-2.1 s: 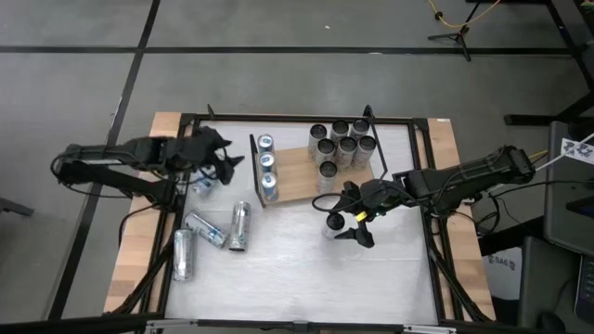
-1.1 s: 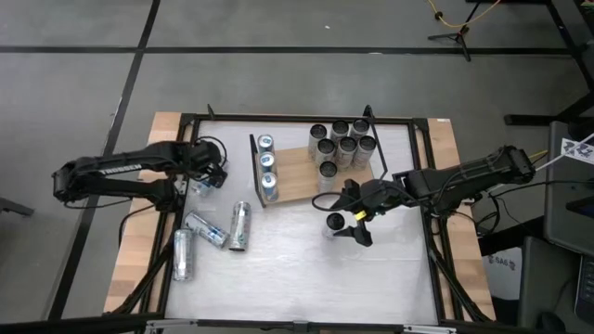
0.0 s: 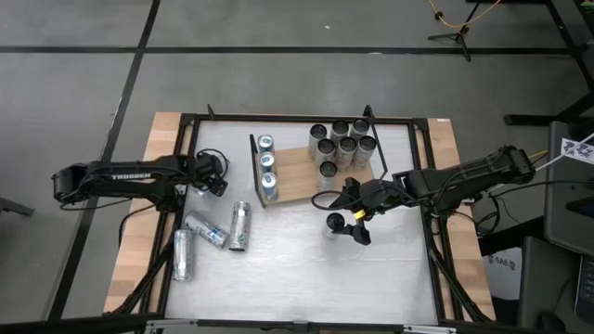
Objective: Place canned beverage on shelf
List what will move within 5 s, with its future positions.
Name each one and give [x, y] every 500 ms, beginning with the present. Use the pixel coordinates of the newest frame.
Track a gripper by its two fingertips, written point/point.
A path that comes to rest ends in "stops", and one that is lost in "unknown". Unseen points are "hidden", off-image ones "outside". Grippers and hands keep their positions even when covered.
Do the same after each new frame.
silver can with black top: [210, 174] [216, 173] [222, 163] [231, 152] [249, 169] [269, 196] [283, 220] stops
robot's left gripper: [206, 176]/[219, 183] [210, 176]/[221, 182] [221, 167]/[231, 171] [231, 145]/[238, 152] [252, 166]/[252, 179] [278, 196]/[275, 211] [287, 218]/[285, 233] stops
robot's right gripper: [332, 232]/[329, 208] [331, 232]/[329, 208] [331, 232]/[329, 208] [327, 231]/[324, 207] [318, 218]/[315, 189] [319, 203]/[316, 174] [298, 219]/[298, 193] [295, 229]/[294, 205] [292, 232]/[291, 208] [288, 234]/[287, 210] [289, 244]/[286, 218]

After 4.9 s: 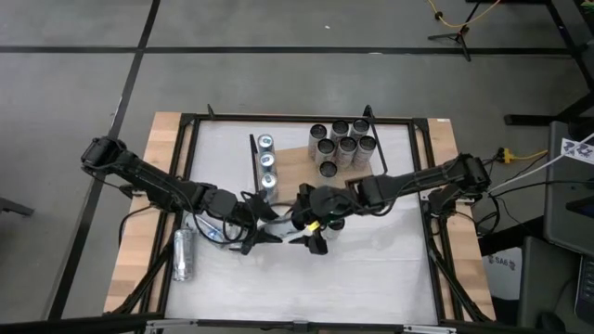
silver can with black top: [285, 224] [286, 224] [286, 224] [287, 225] [289, 227] [300, 243] [307, 222] [308, 190] [308, 162] stops
robot's right gripper: [290, 245]/[286, 219] [288, 242]/[285, 216] [288, 241]/[285, 216] [288, 238]/[285, 220] [290, 241]/[287, 223] [305, 248]/[300, 231] [314, 232]/[309, 214] [312, 194]/[309, 176] [311, 168]/[307, 152] [308, 167]/[304, 152] [307, 169]/[303, 155]

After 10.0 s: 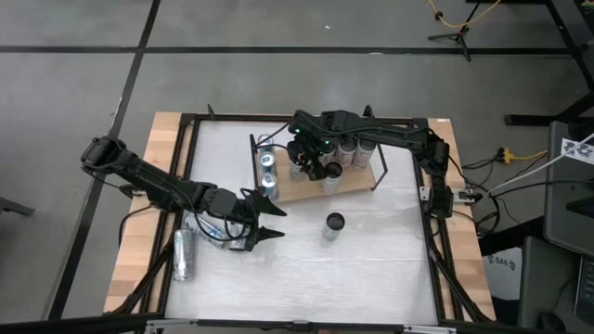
robot's right gripper: [300, 170]/[295, 154] [301, 170]/[295, 147] [298, 163]/[293, 139] [300, 155]/[298, 129] [310, 200]/[304, 172] [305, 216]/[303, 188] [299, 206]/[300, 180] [294, 194]/[296, 169] [292, 188]/[293, 164] [294, 191]/[294, 167] [297, 191]/[297, 167]

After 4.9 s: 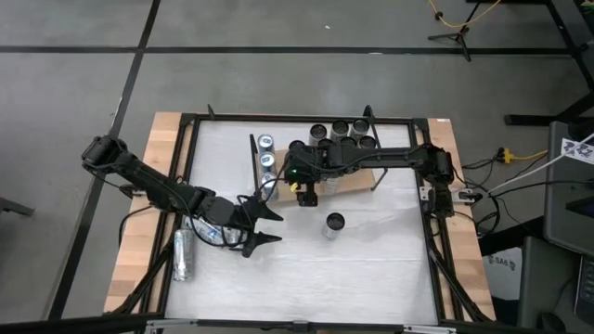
silver can with black top: [297, 157] [297, 157] [295, 148] stops
robot's left gripper: [284, 221]/[282, 239] [273, 246]/[268, 263] [272, 244]/[268, 262] [272, 244]/[268, 262] [273, 240]/[270, 258] stops
robot's right gripper: [296, 192]/[297, 168] [297, 188]/[298, 164] [295, 174]/[298, 151] [293, 172]/[295, 149] [299, 196]/[298, 170] [332, 230]/[327, 202] [338, 219]/[336, 192] [335, 214]/[335, 189] [333, 205]/[334, 180] [338, 209]/[337, 185] [337, 210]/[339, 187]

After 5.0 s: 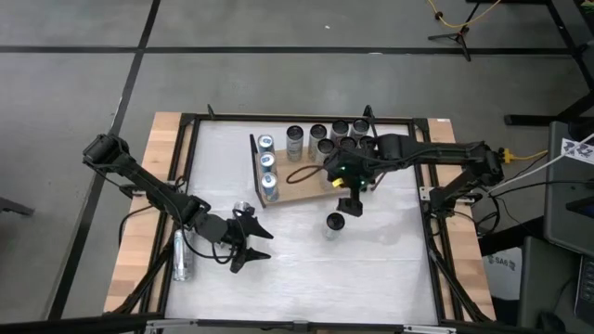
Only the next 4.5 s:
robot's left gripper: [274, 239]/[271, 256] [274, 237]/[272, 255] [274, 237]/[272, 255] [274, 237]/[272, 255] [274, 237]/[272, 255] [274, 237]/[272, 255] [274, 236]/[272, 254] [276, 227]/[276, 245] [277, 222]/[278, 240] [277, 222]/[278, 240]
robot's right gripper: [337, 210]/[339, 187] [333, 222]/[343, 200] [327, 228]/[346, 212] [321, 230]/[340, 214] [323, 232]/[341, 215] [326, 230]/[336, 217] [322, 242]/[325, 224] [319, 249]/[309, 234] [309, 234]/[311, 216] [328, 235]/[340, 223]

